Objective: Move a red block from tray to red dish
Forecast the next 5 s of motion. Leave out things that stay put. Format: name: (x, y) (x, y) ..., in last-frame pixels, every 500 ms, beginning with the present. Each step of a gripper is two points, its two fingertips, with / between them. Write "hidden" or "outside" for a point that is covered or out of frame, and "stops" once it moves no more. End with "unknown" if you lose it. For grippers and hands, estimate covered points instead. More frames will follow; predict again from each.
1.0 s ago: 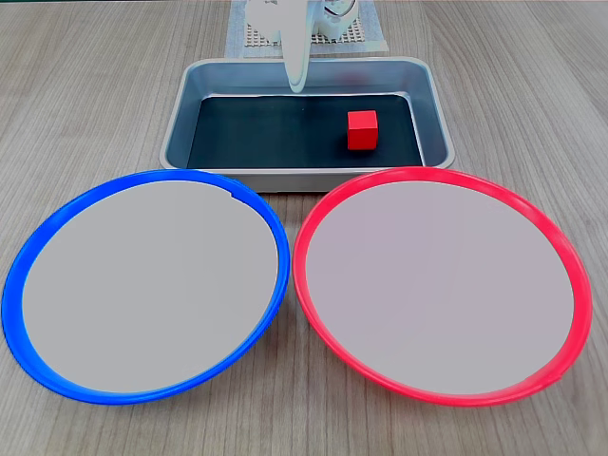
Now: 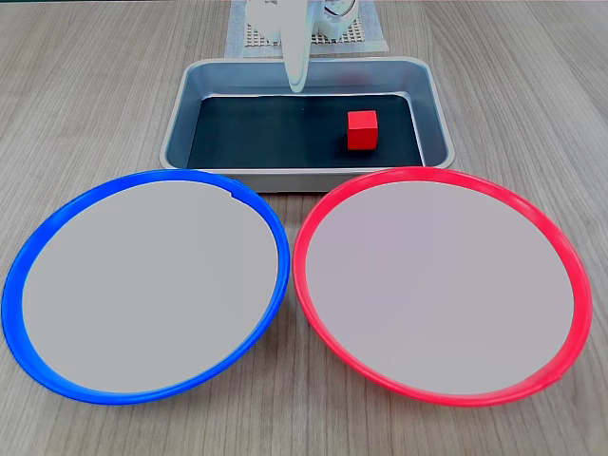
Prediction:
red block: (362, 130) (362, 130) (362, 130) (362, 130) (362, 130) (361, 115) (360, 77) (400, 119) (421, 266) (421, 288) (420, 281)
white robot gripper: (297, 90)/(295, 84) (299, 90)/(299, 83) (299, 74)/(306, 70) (304, 65)/(331, 67) (328, 99)/(385, 105) (334, 106)/(389, 109) (339, 80)/(381, 81) (371, 123)/(426, 124) (386, 230)/(475, 238) outside outside

